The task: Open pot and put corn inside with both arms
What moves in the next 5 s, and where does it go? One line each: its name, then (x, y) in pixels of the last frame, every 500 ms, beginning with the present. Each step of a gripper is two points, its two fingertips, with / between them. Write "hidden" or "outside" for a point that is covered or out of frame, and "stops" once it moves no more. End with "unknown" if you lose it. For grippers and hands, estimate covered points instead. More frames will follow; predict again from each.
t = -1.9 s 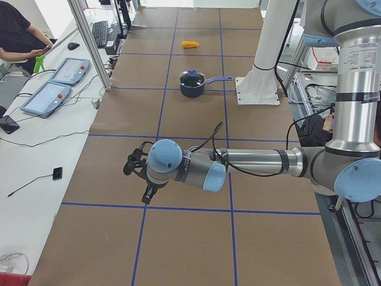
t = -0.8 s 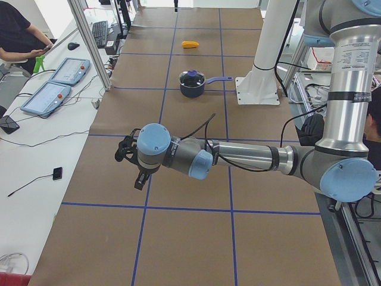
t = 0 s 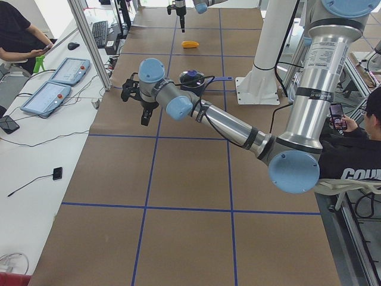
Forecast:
yellow corn cob: (190, 44) (190, 44) hidden hidden hidden hidden hidden hidden (175, 33) stops
robot's left gripper: (146, 124)/(152, 107) (163, 91)/(166, 77) (179, 71)/(181, 58) (184, 70)/(185, 58) (185, 71)/(186, 58) (184, 70)/(185, 58) (185, 74)/(186, 64) (189, 79)/(190, 68) (190, 78)/(190, 69) stops
robot's right gripper: (183, 32)/(183, 27) (187, 39)/(187, 33) (191, 44)/(189, 38) (191, 45)/(190, 40) (191, 46)/(190, 42) (190, 45)/(190, 43) (183, 39)/(183, 37) (177, 36)/(177, 33) stops

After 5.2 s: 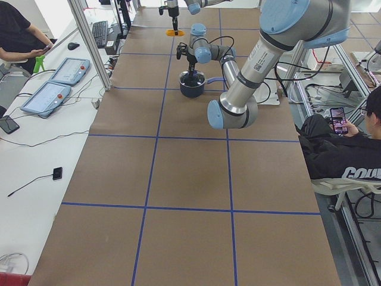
glass lid with blue knob: (192, 77) (192, 74) (186, 89) (180, 105) (175, 122) (177, 143) (178, 147) (178, 149) (179, 151) (180, 152) (183, 155)
yellow corn cob: (175, 33) (172, 32) (171, 38) (171, 44) (171, 51) (176, 60) (181, 66) (187, 72) (192, 78) (192, 82) (192, 83)
robot's left gripper: (190, 78)/(190, 71) (191, 74)/(192, 68) (186, 80)/(188, 73) (175, 97)/(179, 90) (171, 122)/(175, 114) (173, 142)/(178, 134) (175, 150)/(180, 142) (175, 150)/(180, 142) (175, 149)/(180, 141) (176, 150)/(181, 142) (179, 153)/(183, 144)
robot's right gripper: (176, 35)/(176, 33) (173, 34)/(174, 32) (171, 36)/(172, 34) (171, 44)/(172, 42) (172, 55)/(173, 52) (176, 64)/(178, 61) (183, 73)/(184, 69) (189, 77)/(190, 74) (193, 81)/(194, 77) (191, 78)/(192, 72) (181, 68)/(182, 61)

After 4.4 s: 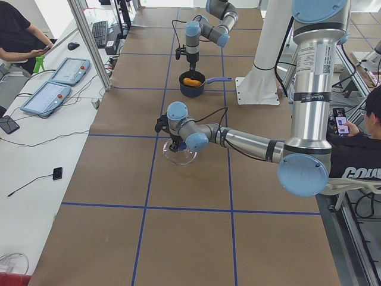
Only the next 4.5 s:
glass lid with blue knob: (180, 151) (182, 154) (185, 157) (186, 158) stops
robot's left gripper: (176, 150)/(181, 141) (179, 153)/(183, 144) (181, 156)/(185, 147) (183, 157)/(187, 148) (183, 158)/(188, 149) (183, 158)/(188, 148) (181, 154)/(188, 140) (170, 157)/(179, 142) (158, 174)/(169, 157) (153, 181)/(165, 163)
robot's right gripper: (192, 79)/(193, 74) (181, 69)/(183, 62) (177, 64)/(179, 57) (176, 63)/(177, 56) (175, 63)/(177, 56) (174, 63)/(176, 56) (168, 56)/(170, 50) (161, 39)/(162, 34) (164, 24)/(164, 19) (169, 15)/(169, 10)

